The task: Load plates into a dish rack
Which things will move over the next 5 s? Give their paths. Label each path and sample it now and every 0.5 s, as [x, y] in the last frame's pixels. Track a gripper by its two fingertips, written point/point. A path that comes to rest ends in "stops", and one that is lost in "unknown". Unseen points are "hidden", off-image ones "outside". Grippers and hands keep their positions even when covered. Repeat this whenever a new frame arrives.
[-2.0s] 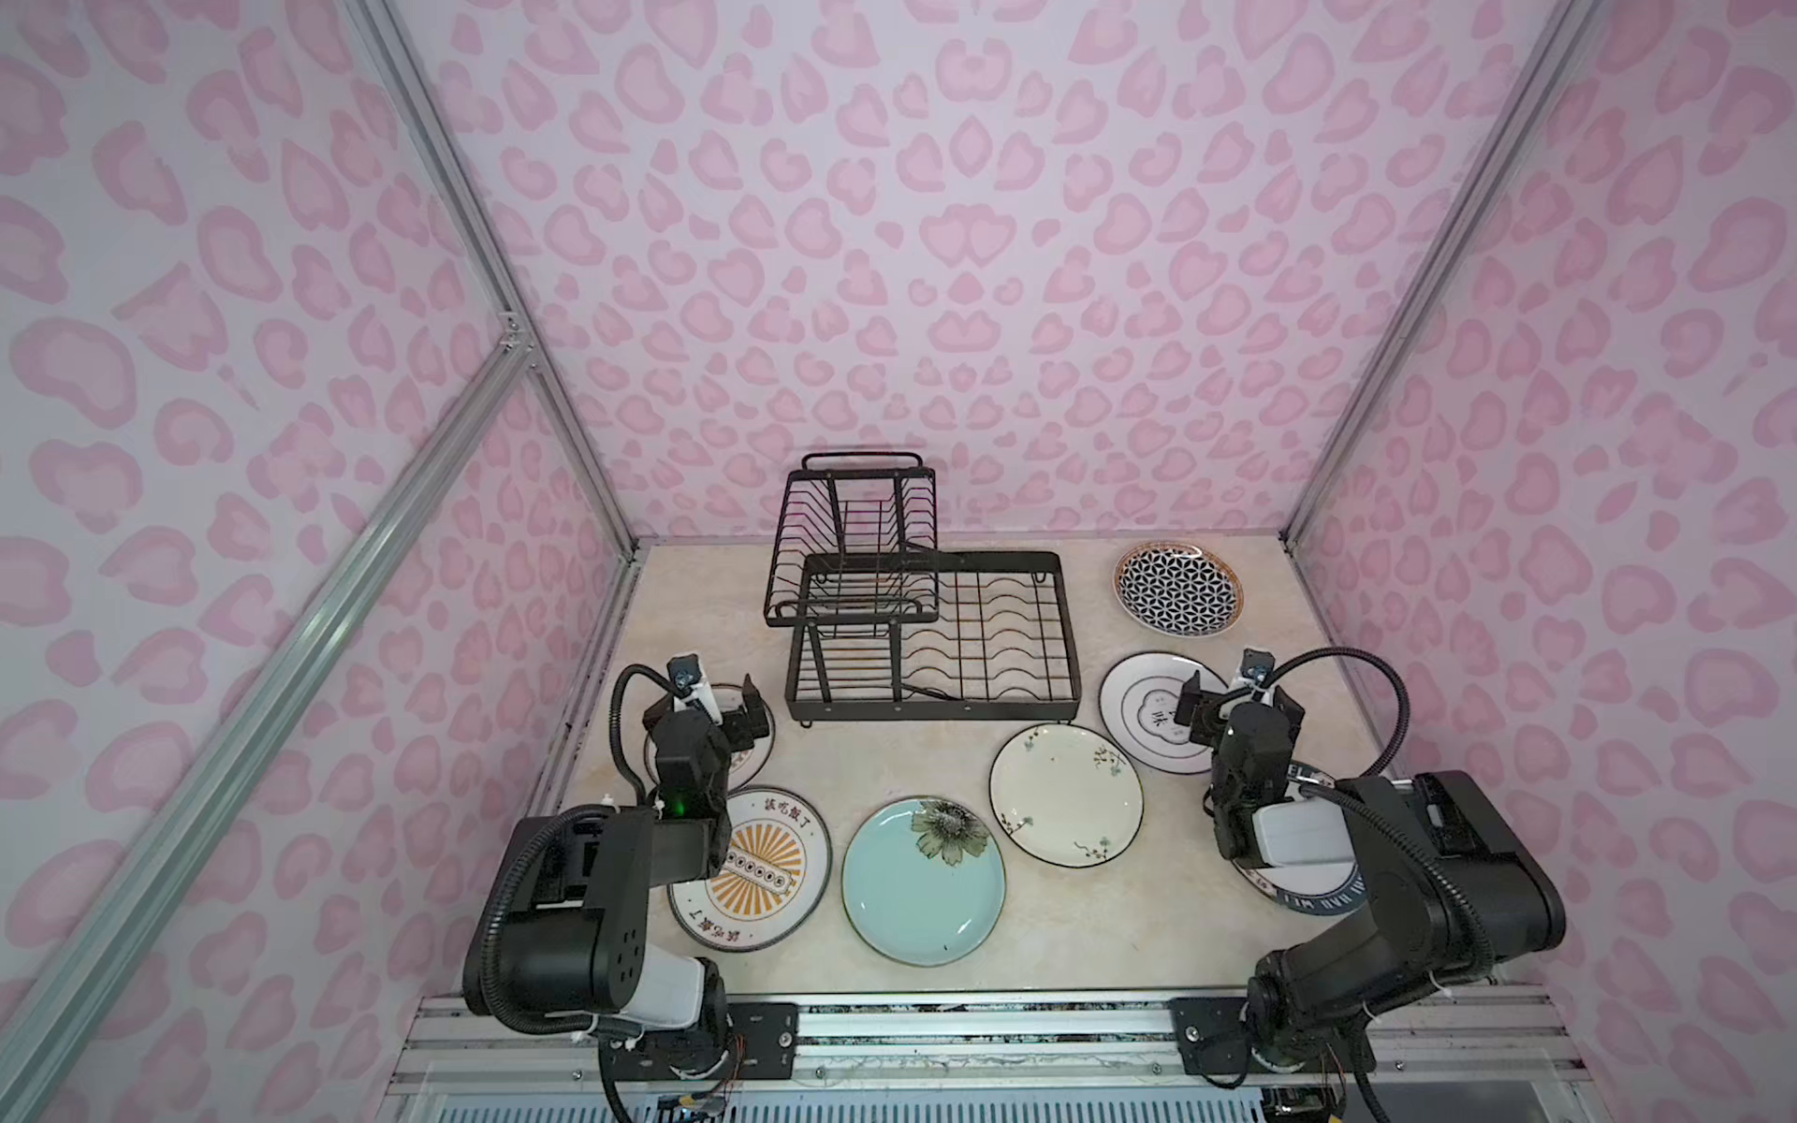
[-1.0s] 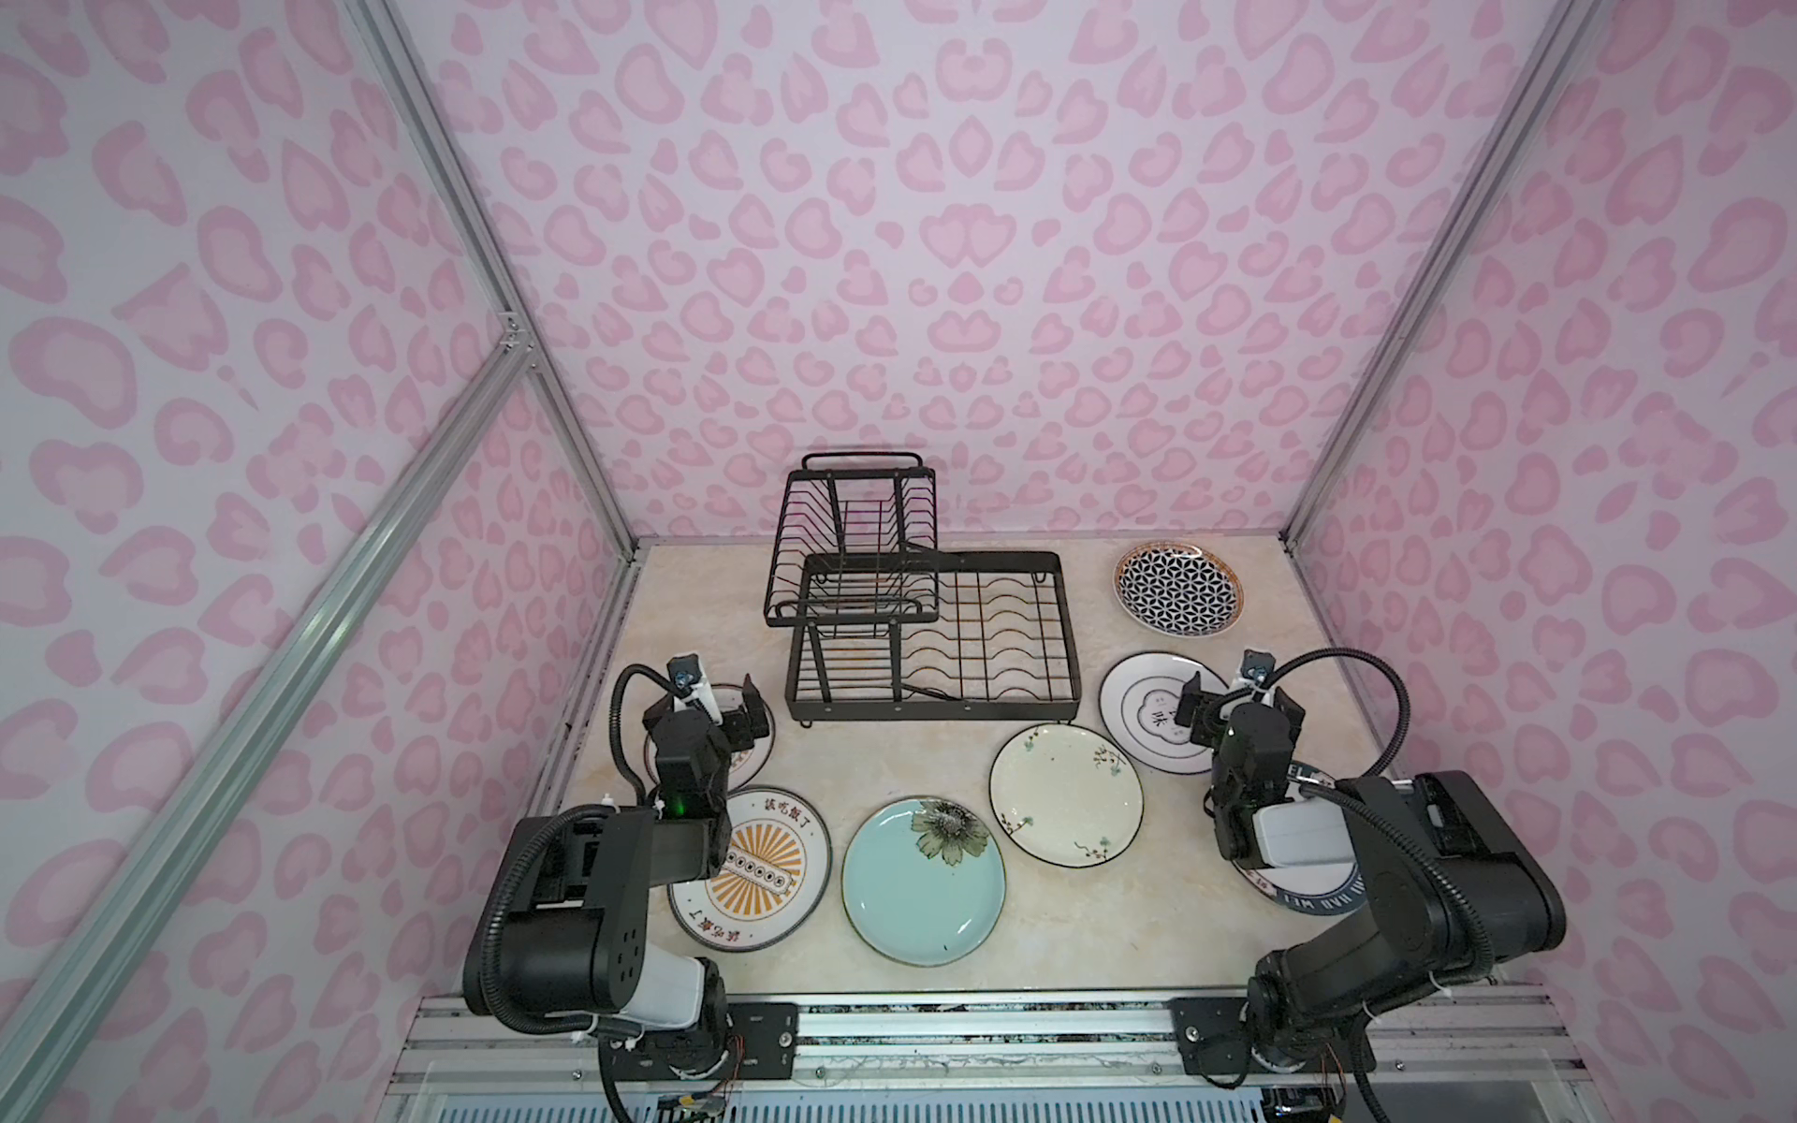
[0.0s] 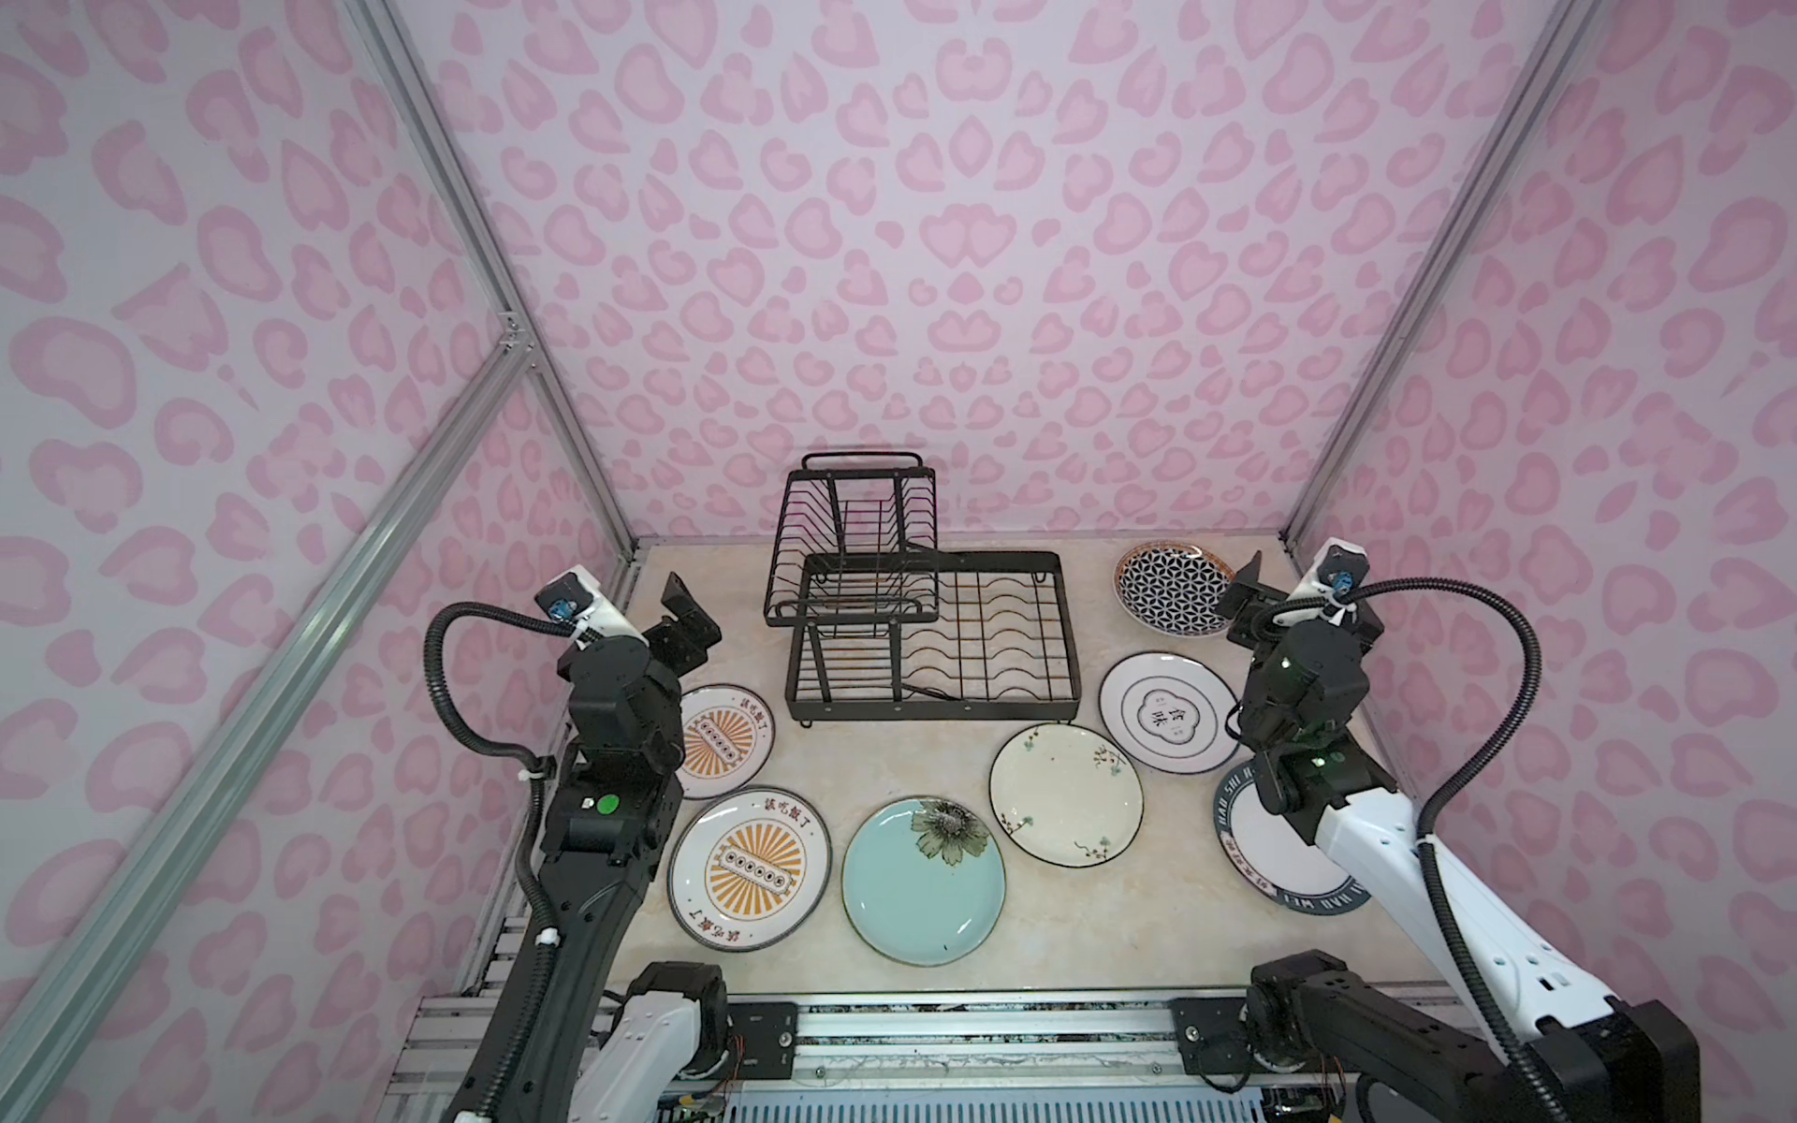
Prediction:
robot's left gripper: [606, 617]/[676, 578] [653, 652]/[723, 612] [760, 700]/[835, 687] [849, 760]/[923, 763] [913, 766]/[986, 772] [958, 774]/[1025, 783] [980, 777]/[1038, 786] [988, 778]/[1041, 787] [988, 782]/[1035, 790] [987, 787]/[1032, 794] [1003, 759]/[1051, 766]
robot's right gripper: [1257, 558]/[1345, 589] [1169, 564]/[1241, 582] [1101, 649]/[1148, 674] [1116, 751]/[1159, 780] [1135, 809]/[1172, 837] [1131, 809]/[1162, 837] [1128, 808]/[1158, 836] [1128, 803]/[1151, 827] [1120, 805]/[1133, 818] [1119, 804]/[1120, 805] [1140, 802]/[1141, 803]

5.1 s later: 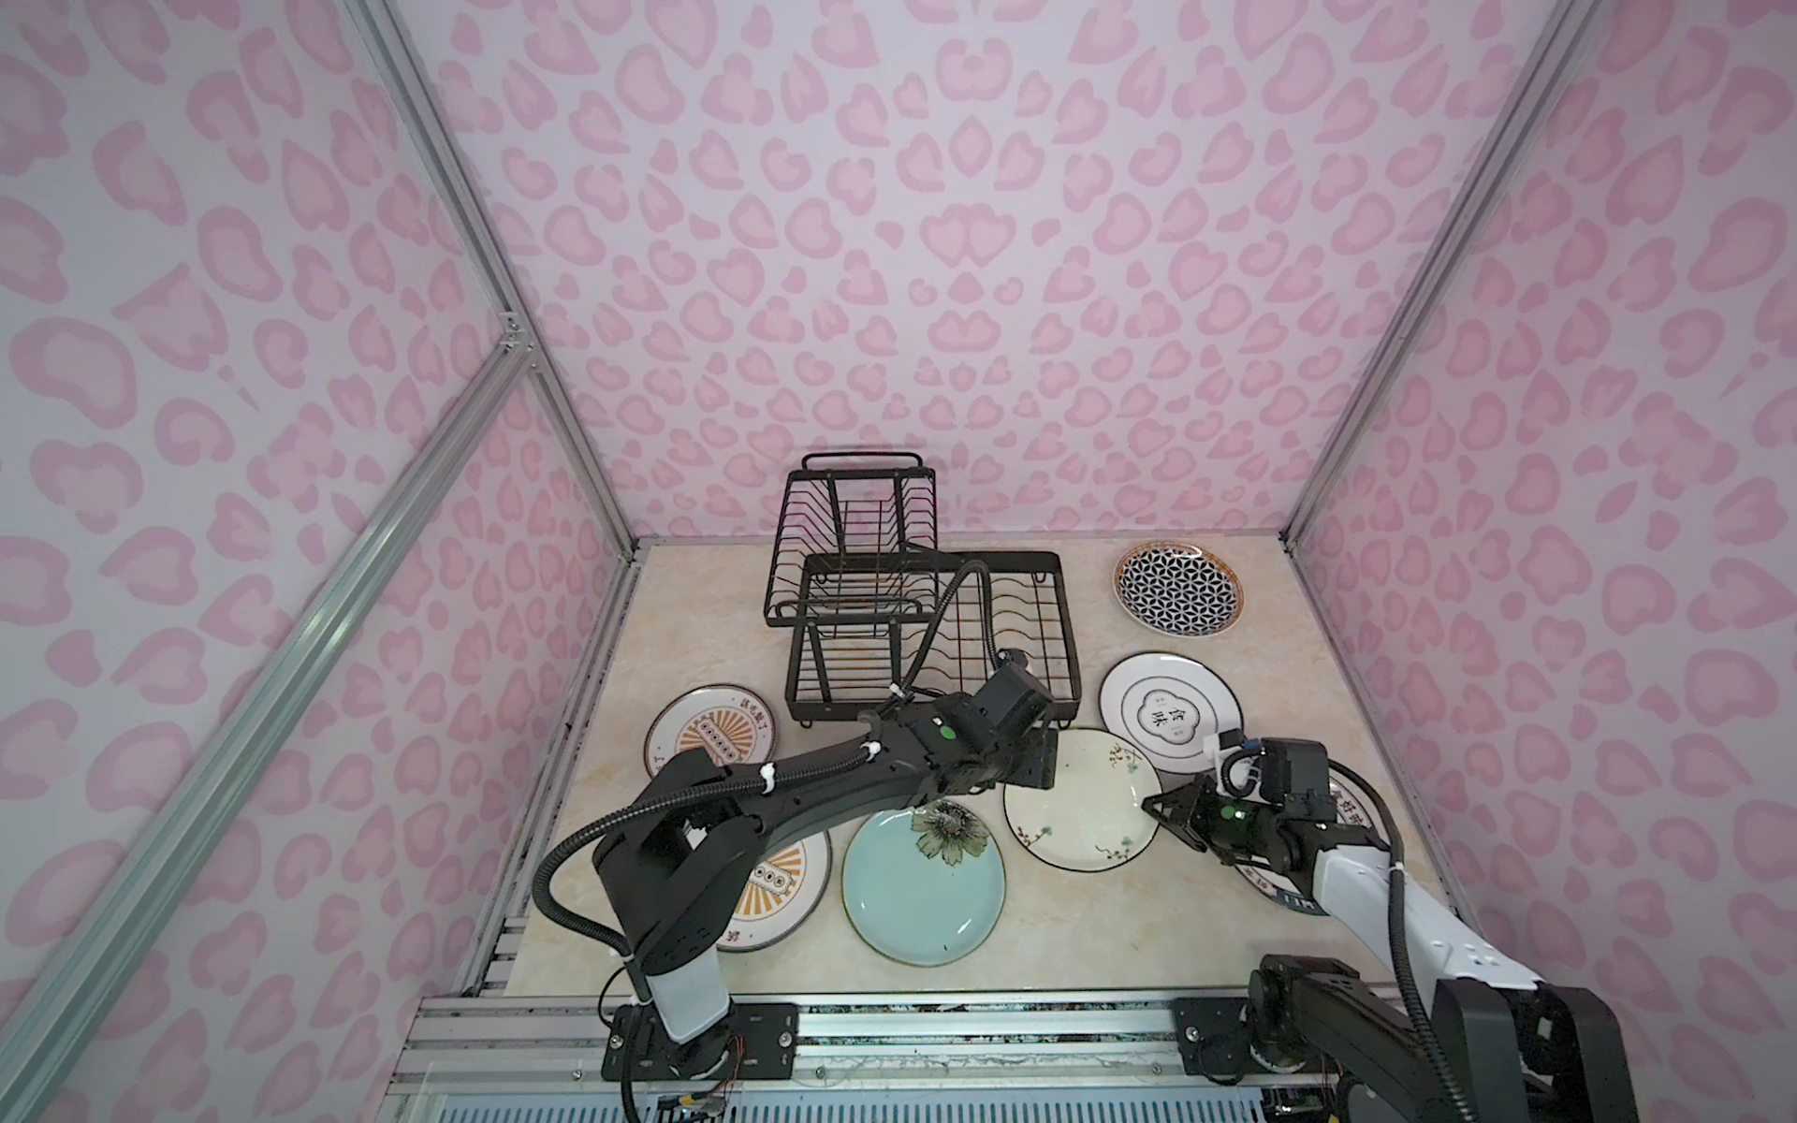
cream floral plate: [1081, 800] [1092, 780] [1095, 741] [1097, 652] [1054, 609] [1016, 609] stops
robot's left gripper: [1004, 747]/[1054, 754] [988, 739]/[1038, 743] [988, 708]/[1038, 708] [957, 641]/[1006, 636] [949, 621]/[993, 616] [944, 613]/[971, 610] [947, 597]/[950, 596] [947, 589]/[951, 589] [954, 598]/[956, 598] [955, 589]/[958, 589] [939, 580]/[956, 577]
robot's right gripper: [1145, 805]/[1146, 805] [1157, 789]/[1158, 789] [1160, 757]/[1161, 757] [1176, 658]/[1177, 658] [1123, 609]/[1123, 610] [1087, 602]/[1087, 603] [1076, 596]/[1076, 596] [1072, 585]/[1074, 588] stops

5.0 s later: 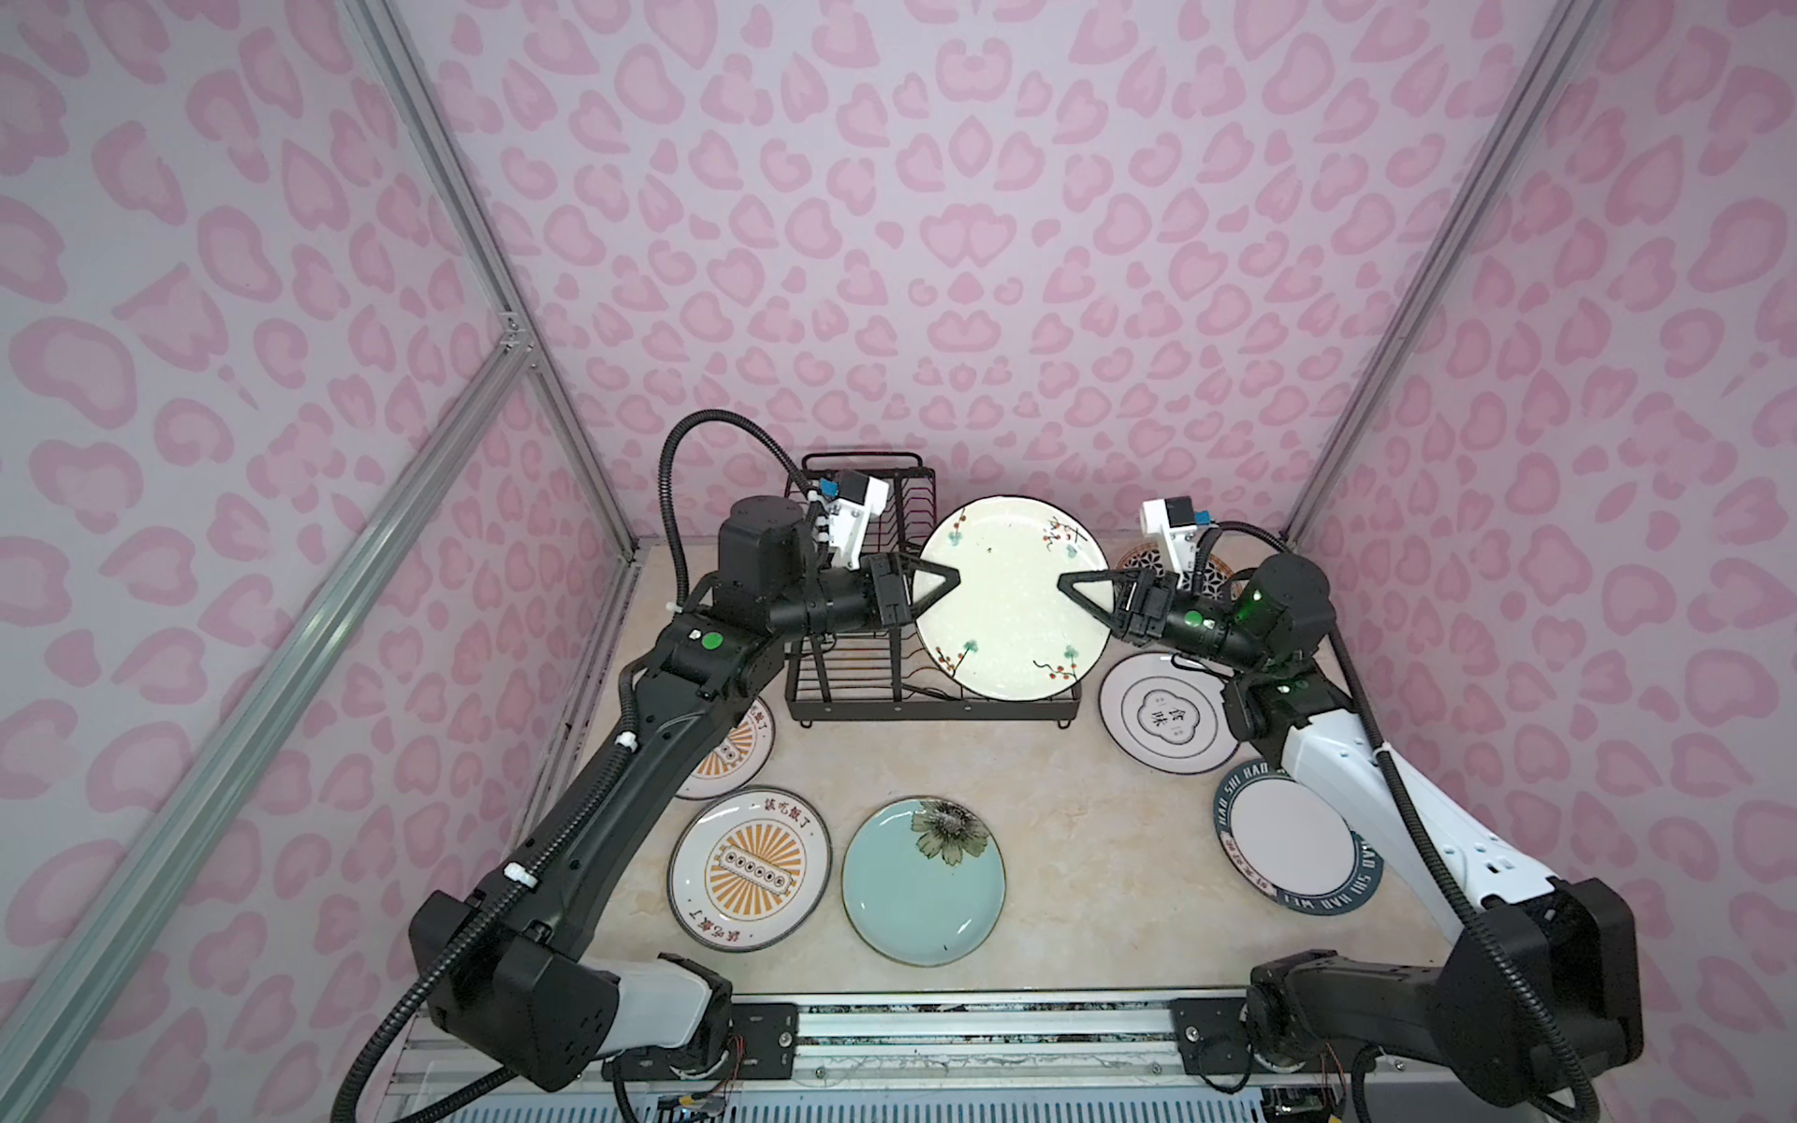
cream floral plate: [1011, 598] [1005, 553] [995, 502] [974, 443] [961, 429] [959, 437] [979, 444] [990, 445] [995, 450] stops
robot's left gripper: [939, 580]/[956, 577] [863, 566]/[888, 560] [789, 627]/[820, 616] [764, 653]/[798, 640] [776, 622]/[814, 602] [779, 621]/[811, 596] [780, 618]/[808, 590] [797, 605]/[818, 584] [803, 600]/[814, 589] [812, 595]/[813, 594] [810, 620]/[810, 620]
robot's right gripper: [1063, 579]/[1062, 580] [1065, 556]/[1066, 558] [1045, 488]/[1046, 489] [1020, 422]/[1021, 422] [995, 407]/[997, 406] [1001, 416]/[1003, 415] [1024, 425]/[1027, 424] [1031, 429]/[1033, 428] [1042, 433]/[1044, 432] stops

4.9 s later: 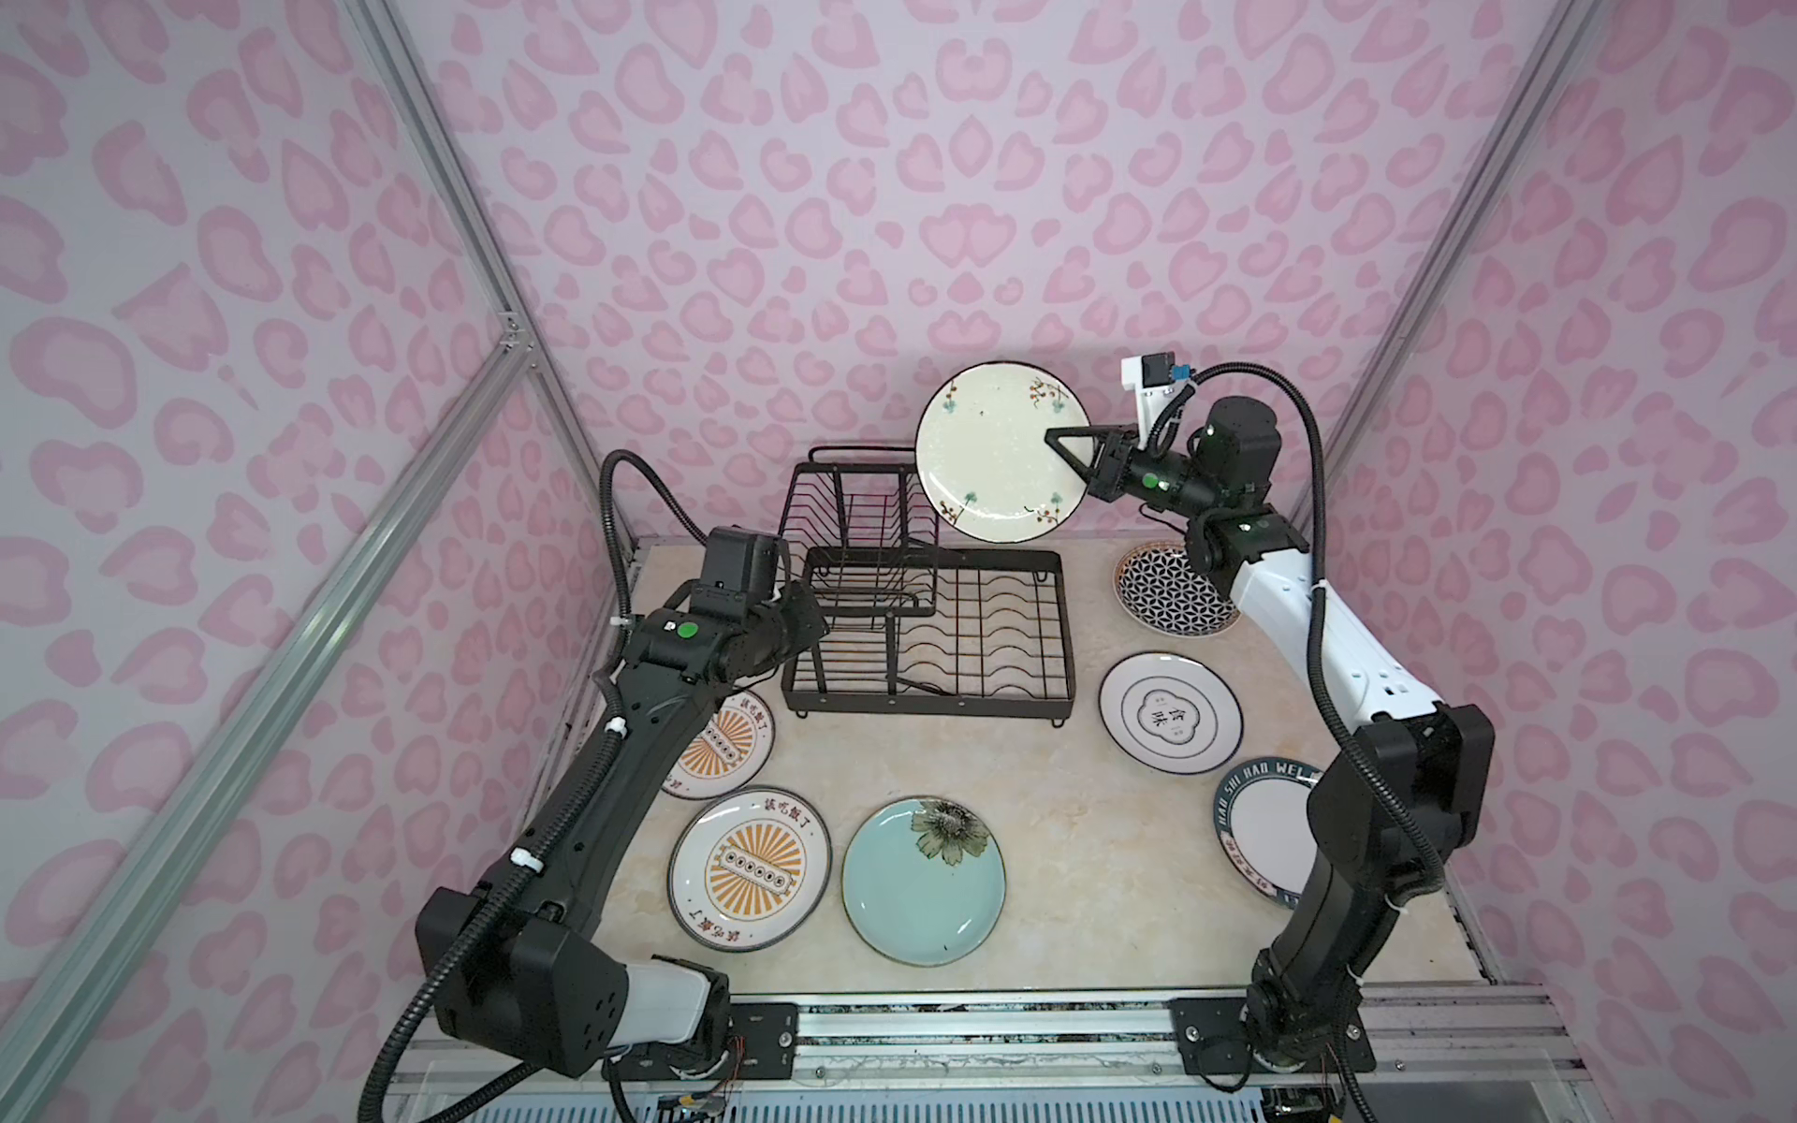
cream floral plate: [1002, 452] [1008, 458] [1016, 455] [1028, 466] [1035, 464] [1036, 463] [1036, 463] [1038, 465] [1016, 460] [978, 449] [941, 438]
robot's left gripper: [810, 619]/[810, 619] [775, 608]/[801, 592] [750, 554]/[787, 539] [744, 551]/[779, 547] [739, 592]/[770, 589] [736, 579]/[767, 575] [747, 636]/[783, 627] [791, 553]/[831, 549] [776, 562]/[817, 559] [779, 576]/[819, 572] [761, 616]/[802, 607]
robot's right gripper: [1050, 433]/[1052, 432] [1053, 437]/[1055, 436] [1064, 435]/[1067, 434] [1076, 447]/[1079, 447] [1082, 447]/[1085, 446] [1082, 445]/[1085, 444] [1082, 446]/[1085, 446] [1085, 445]/[1088, 445] [1086, 448]/[1089, 447] [1049, 419]/[1052, 418] [979, 413]/[982, 410]

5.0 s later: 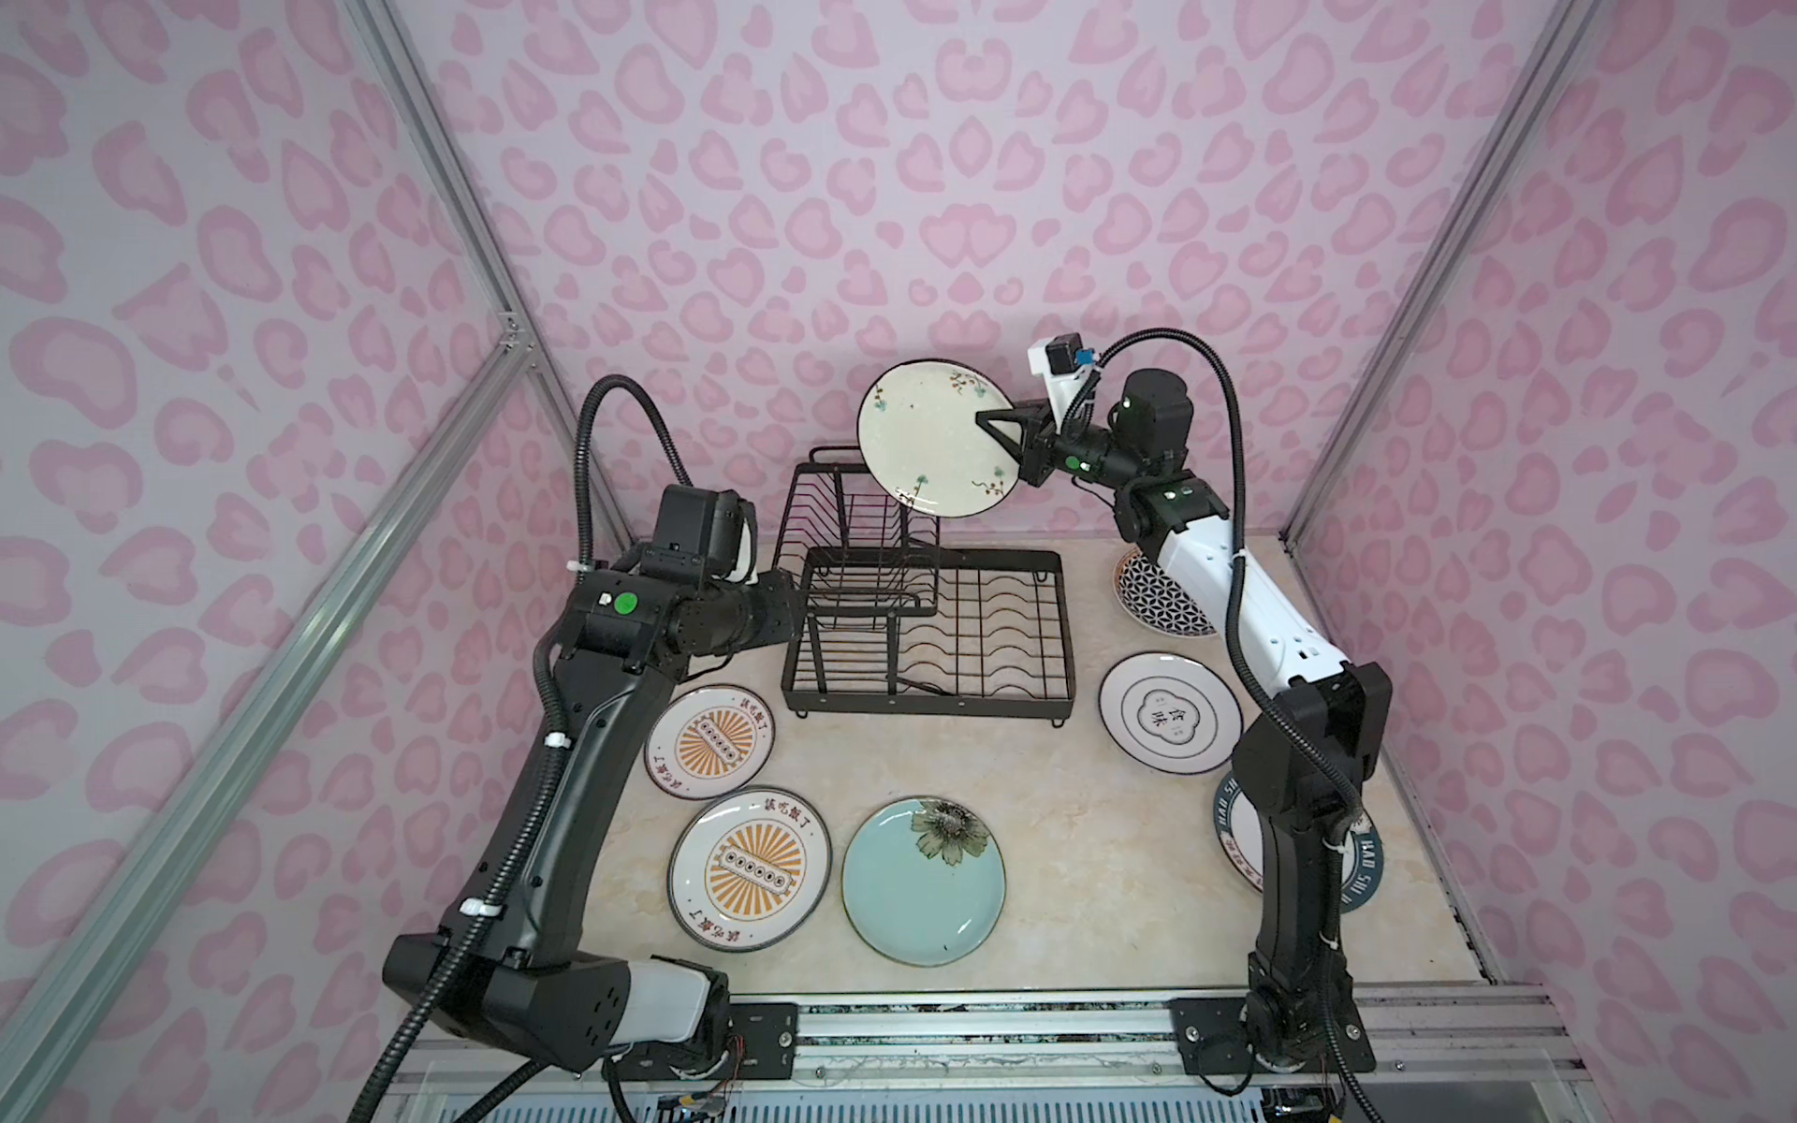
cream floral plate: [941, 438] [874, 452] [864, 464] [862, 463] [866, 444] [874, 439] [880, 438] [885, 436] [886, 440] [877, 454] [867, 467]
robot's left gripper: [761, 616]/[802, 607] [747, 640]/[786, 628] stops
robot's right gripper: [979, 413]/[982, 410] [909, 424]/[911, 420] [896, 439]/[899, 435] [894, 441]/[896, 437] [896, 415]/[899, 411] [907, 412]/[909, 407] [921, 411]/[923, 407] [922, 410]/[925, 406] [920, 417]/[923, 413] [910, 431]/[913, 427] [897, 443]/[899, 439]

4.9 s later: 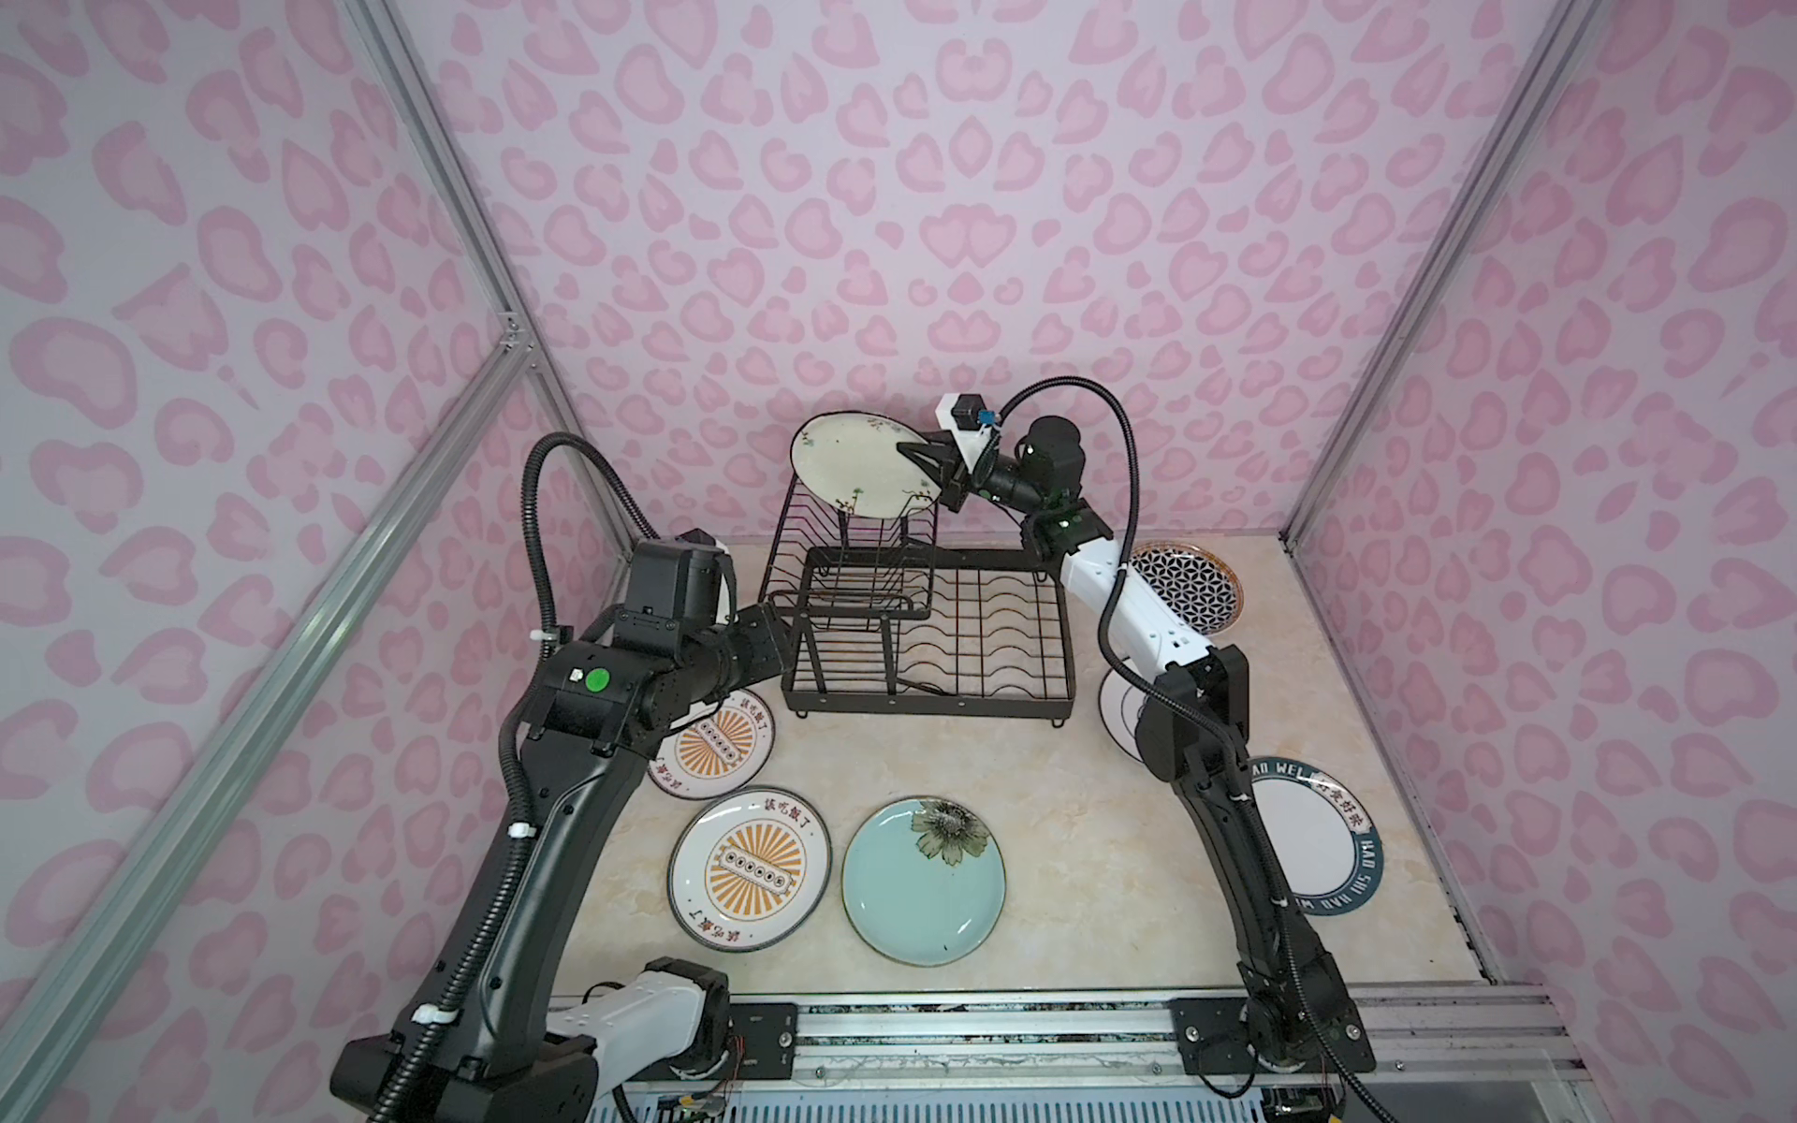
robot's left gripper: [753, 646]/[792, 632] [753, 644]/[791, 630] [752, 644]/[791, 630] [752, 644]/[791, 630] [751, 644]/[790, 629] [755, 638]/[793, 622] [766, 623]/[801, 605] [769, 608]/[803, 589] [774, 612]/[807, 594] stops
robot's right gripper: [898, 442]/[900, 438] [896, 447]/[898, 443] [897, 447]/[901, 440] [894, 443]/[905, 425] [907, 425]/[921, 403] [951, 404]/[967, 384] [1065, 395]/[1084, 394] [1059, 523]/[1075, 523] [1061, 561]/[1074, 561] [1060, 570]/[1064, 570] [1068, 578]/[1069, 578]

